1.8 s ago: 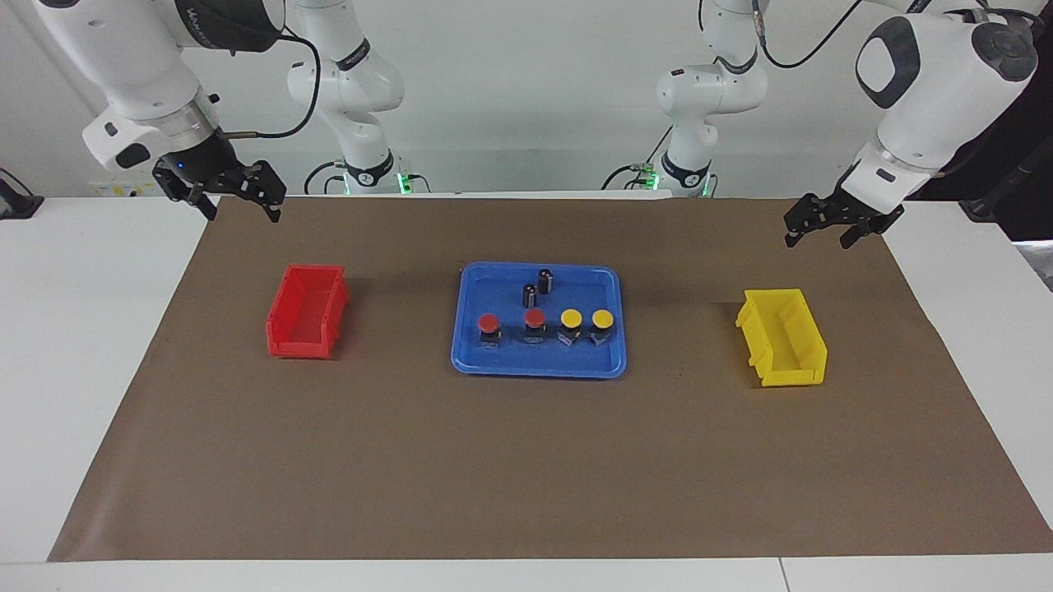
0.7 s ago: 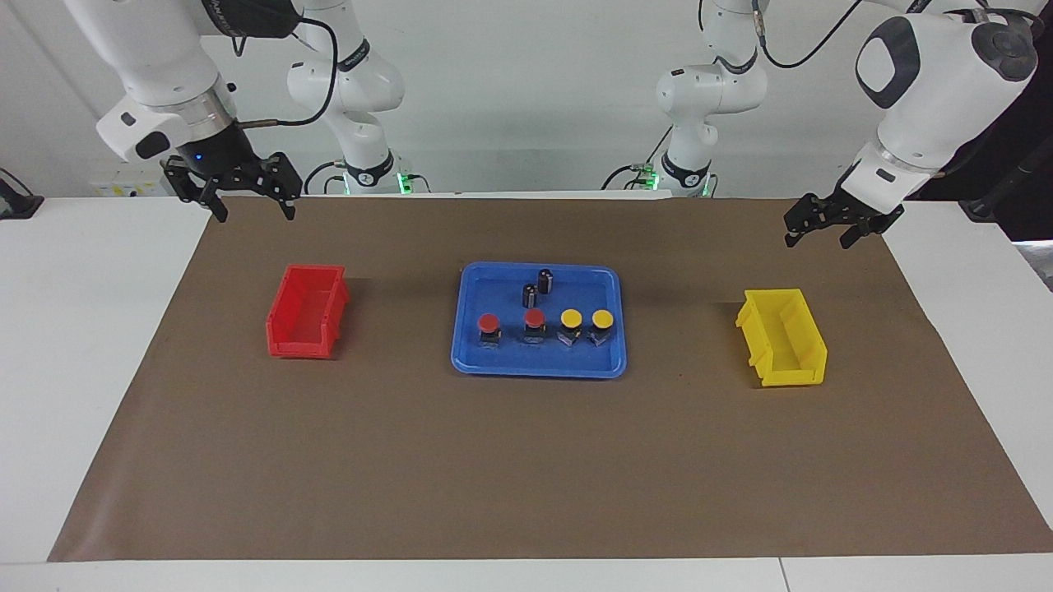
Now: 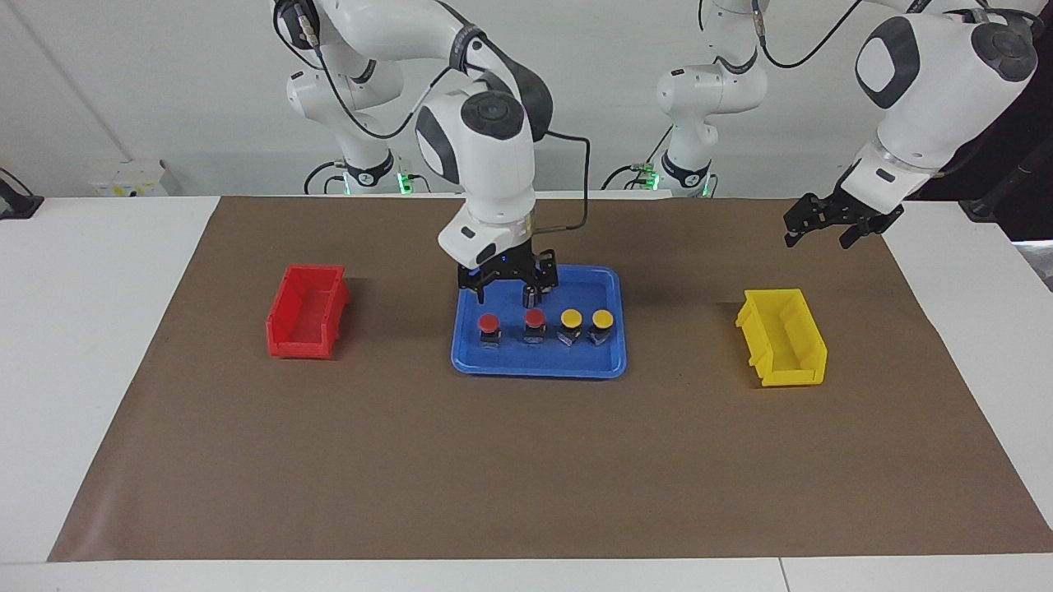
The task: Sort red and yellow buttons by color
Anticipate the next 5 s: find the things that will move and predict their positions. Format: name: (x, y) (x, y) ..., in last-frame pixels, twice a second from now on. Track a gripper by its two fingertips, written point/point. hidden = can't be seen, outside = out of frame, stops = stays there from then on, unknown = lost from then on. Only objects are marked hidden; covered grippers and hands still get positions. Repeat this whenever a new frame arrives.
red button: (489, 329) (489, 329) (489, 329) (489, 329) (487, 331) (434, 310) (338, 279) (304, 284) (312, 294) stops
yellow button: (601, 326) (601, 326) (601, 326) (601, 326) (601, 326) (601, 326) (601, 326) (601, 326) (601, 324) (623, 314) (745, 292)
robot's left gripper: (792, 243)/(843, 243) (794, 243)/(845, 242) (796, 244)/(845, 242) (790, 243)/(839, 241) (788, 243)/(838, 241) (666, 273)/(713, 268) (598, 312)/(635, 305) (593, 315)/(627, 308) (585, 322)/(617, 315) (599, 305)/(618, 300) (725, 282)/(747, 278)
robot's right gripper: (485, 304)/(537, 303) (475, 317)/(523, 317) (471, 319)/(510, 319) (472, 326)/(507, 325) (476, 328)/(499, 327) (447, 313)/(469, 313) (306, 266)/(329, 265) (287, 280)/(309, 278) (303, 290)/(324, 288) stops

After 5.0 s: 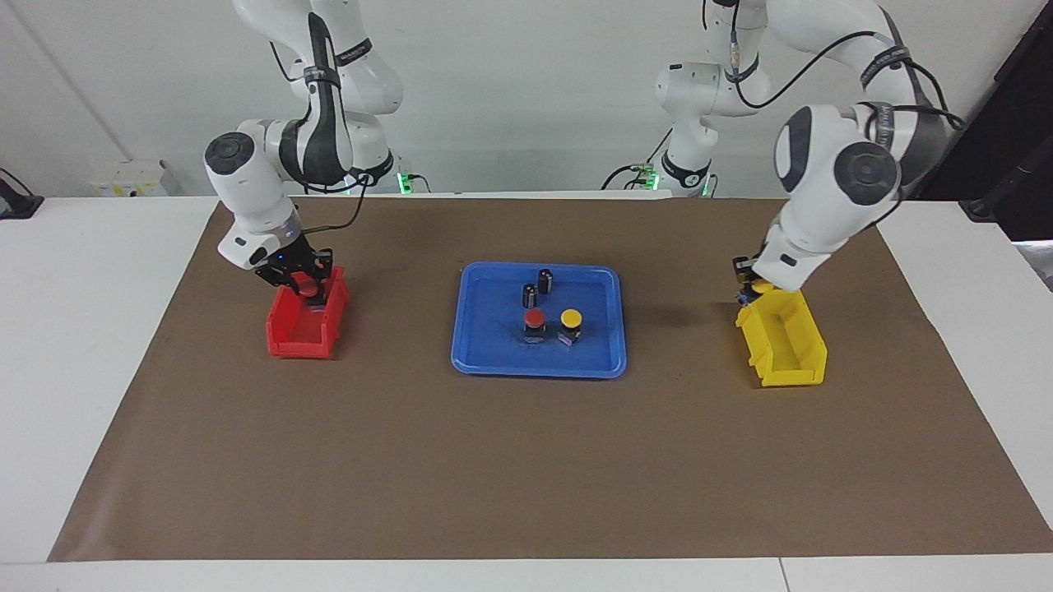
red button: (535, 326) (535, 326) (535, 326) (535, 326) (535, 326) (535, 326) (533, 326) (490, 320) (343, 302) (302, 309) (293, 313)
yellow button: (754, 293) (796, 311) (783, 318) stops
robot's left gripper: (733, 282)/(755, 279) (794, 300)/(815, 301) (777, 307)/(798, 309) (768, 308)/(798, 310) (788, 277)/(833, 280) (753, 278)/(799, 272) (702, 289)/(747, 280) (688, 296)/(732, 288) (584, 318)/(627, 307) (550, 327)/(589, 315) (563, 324)/(580, 317)
robot's right gripper: (300, 293)/(320, 290) (280, 286)/(315, 280) (398, 276)/(443, 270) (511, 319)/(552, 318) (521, 323)/(559, 323) (516, 328)/(552, 328) (518, 326)/(547, 325) (512, 325)/(532, 325) (321, 297)/(345, 296) (282, 313)/(305, 311) (272, 313)/(295, 309)

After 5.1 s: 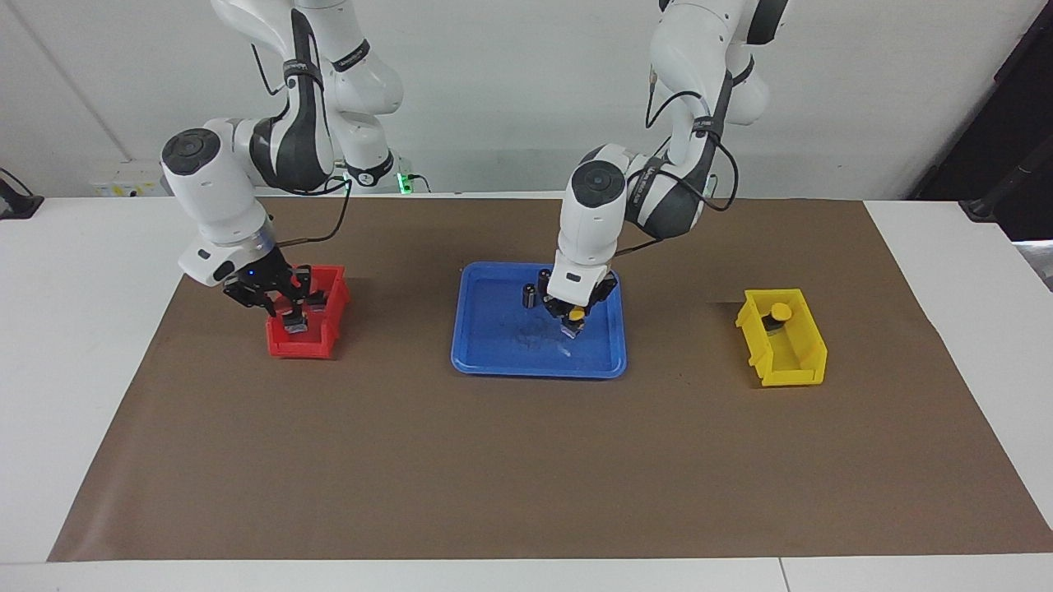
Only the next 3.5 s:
yellow button: (573, 321) (693, 308) (759, 329) (796, 346) (791, 353) stops
robot's left gripper: (566, 319)/(584, 312) (691, 307)/(712, 302) (801, 320)/(823, 317) (791, 344)/(811, 341) (783, 353)/(802, 350) (783, 356)/(803, 353) (778, 355)/(816, 350) (784, 347)/(823, 342)
robot's right gripper: (276, 315)/(298, 312) (287, 318)/(308, 315) (295, 321)/(315, 318) (293, 322)/(318, 318) (255, 305)/(304, 297) (207, 230)/(271, 227) (189, 216)/(252, 215) (180, 215)/(241, 215)

